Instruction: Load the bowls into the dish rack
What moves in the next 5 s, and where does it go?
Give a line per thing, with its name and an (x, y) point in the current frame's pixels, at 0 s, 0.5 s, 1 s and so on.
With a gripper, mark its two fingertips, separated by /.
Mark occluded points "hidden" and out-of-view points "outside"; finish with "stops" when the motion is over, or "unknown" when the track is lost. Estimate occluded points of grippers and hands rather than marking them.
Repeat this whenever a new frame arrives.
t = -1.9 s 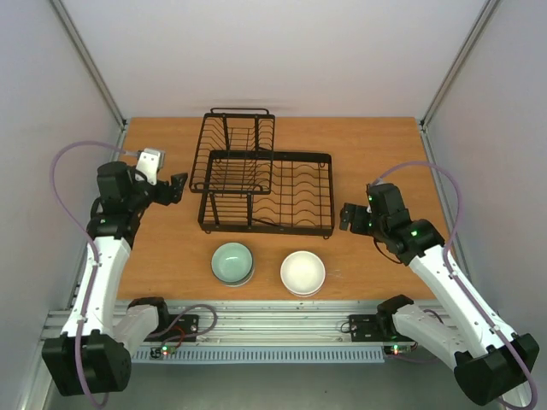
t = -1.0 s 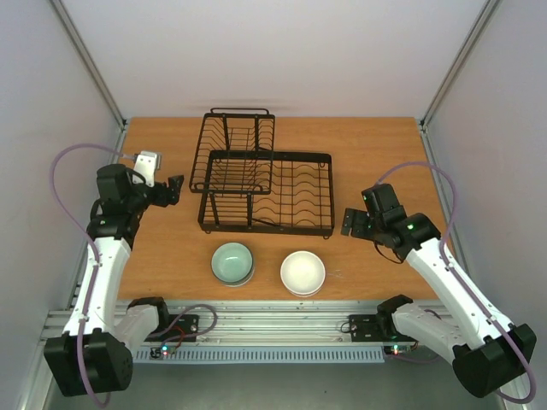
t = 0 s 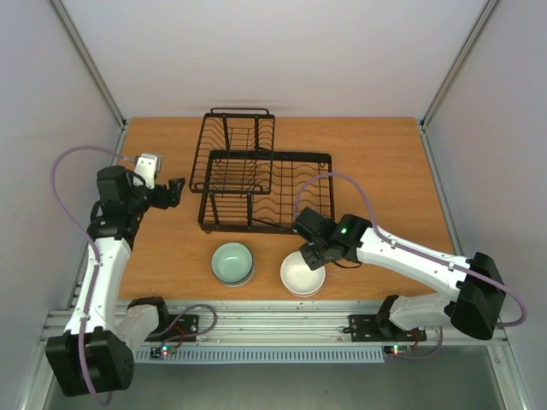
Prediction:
orange bowl with white inside: (303, 272) (303, 272) (303, 272) (300, 271) (302, 258) (316, 204) (307, 165) (305, 151) (309, 158) stops
right gripper: (309, 268)/(319, 261) (308, 270)/(318, 264) (308, 273)/(319, 269) (310, 275)/(316, 272) (313, 266)/(318, 263) (326, 194)/(331, 192) (315, 156)/(320, 153) (309, 145)/(313, 142) (310, 152)/(313, 150) stops

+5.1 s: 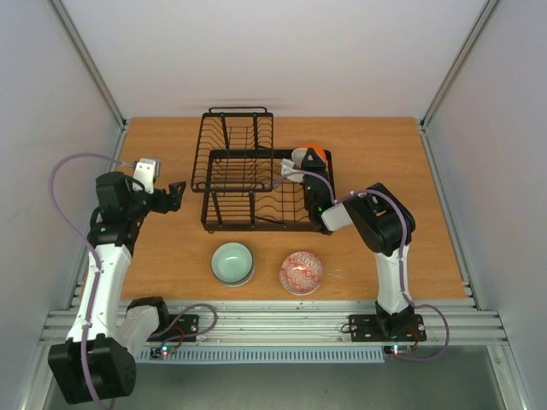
left gripper: (185, 183)/(179, 206) (186, 183)/(179, 206) (187, 183)/(179, 206) (187, 183)/(180, 206) (187, 183)/(180, 206) (187, 183)/(180, 206) (187, 183)/(180, 206) (188, 183)/(180, 206) (185, 182)/(179, 205) (164, 178)/(165, 201) (153, 176)/(159, 199)
right gripper: (309, 151)/(312, 149) (306, 151)/(309, 149) (304, 150)/(308, 148) (303, 150)/(307, 148) (306, 153)/(309, 151) (308, 155)/(313, 152) (309, 155)/(314, 146) (315, 153)/(321, 140) (327, 173)/(333, 162) (306, 208)/(317, 207) (288, 214)/(300, 221)

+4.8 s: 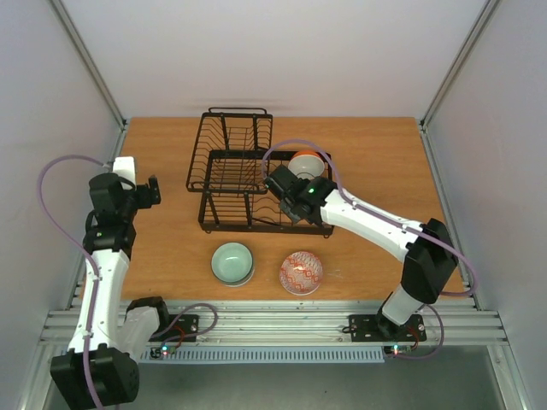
orange bowl with white inside: (306, 164) (303, 168) (300, 171) stops
red and blue patterned bowl: (301, 272) (301, 272) (301, 272) (301, 272) (301, 272) (300, 273) (299, 275) (298, 276) (303, 254) (308, 228) (295, 179)
black wire dish rack: (258, 178) (254, 178) (249, 179) stops
right gripper: (286, 214)/(298, 220) (291, 214)/(303, 223) (295, 215)/(307, 226) (307, 243)/(318, 253) (312, 266)/(322, 273) (309, 268)/(320, 274) (309, 270)/(317, 274) (309, 275)/(314, 276) (312, 245)/(317, 244) (315, 207)/(320, 204) (300, 169)/(304, 166)

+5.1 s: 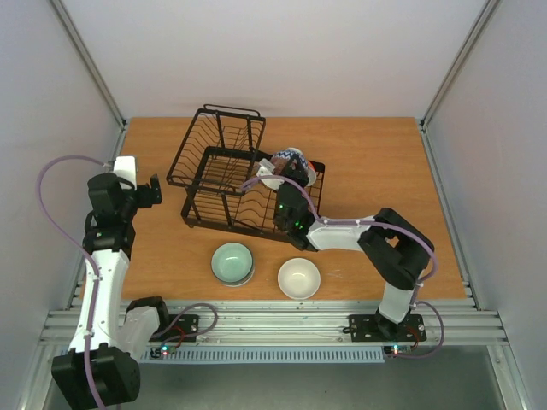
red and blue patterned bowl: (289, 162) (297, 164) (295, 171) (297, 177) stops
right gripper: (293, 159)/(297, 155) (297, 160)/(302, 156) (296, 166)/(300, 163) (297, 172)/(301, 169) (297, 172)/(302, 170) (297, 171)/(301, 168) (297, 171)/(302, 168) (299, 171)/(304, 163) (302, 171)/(308, 161) (307, 179)/(313, 169) (310, 225)/(318, 222)

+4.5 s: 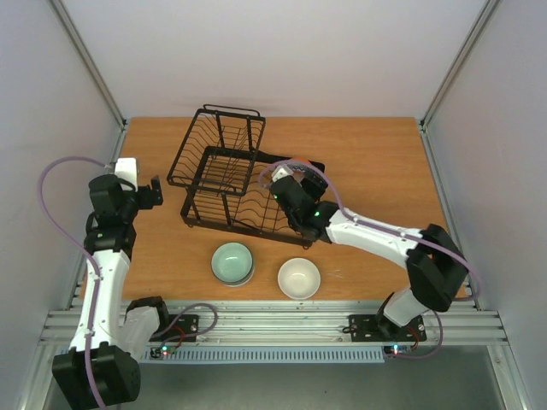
beige bowl with white inside: (299, 278) (299, 278) (299, 278) (298, 280) (296, 283) (305, 257) (299, 208) (288, 188) stops
right gripper: (308, 180)/(314, 170) (310, 229)/(318, 226) (313, 277)/(323, 282) (307, 284)/(316, 287) (307, 287)/(313, 288) (316, 249)/(321, 248) (305, 193)/(310, 189) (289, 179)/(293, 176) (288, 175)/(292, 173) (293, 179)/(297, 177) (291, 174)/(296, 172)

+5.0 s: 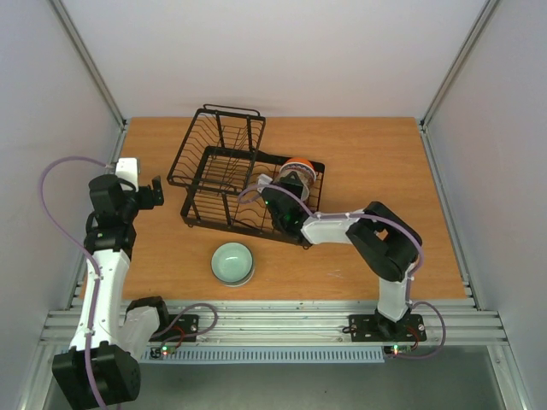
right gripper: (291, 174)/(296, 172) (292, 176)/(296, 173) (292, 177)/(297, 174) (293, 183)/(300, 177) (291, 187)/(302, 189) (277, 232)/(289, 243) (255, 262)/(268, 272) (243, 261)/(256, 269) (239, 261)/(252, 268) (241, 262)/(249, 266) (245, 261)/(251, 262)

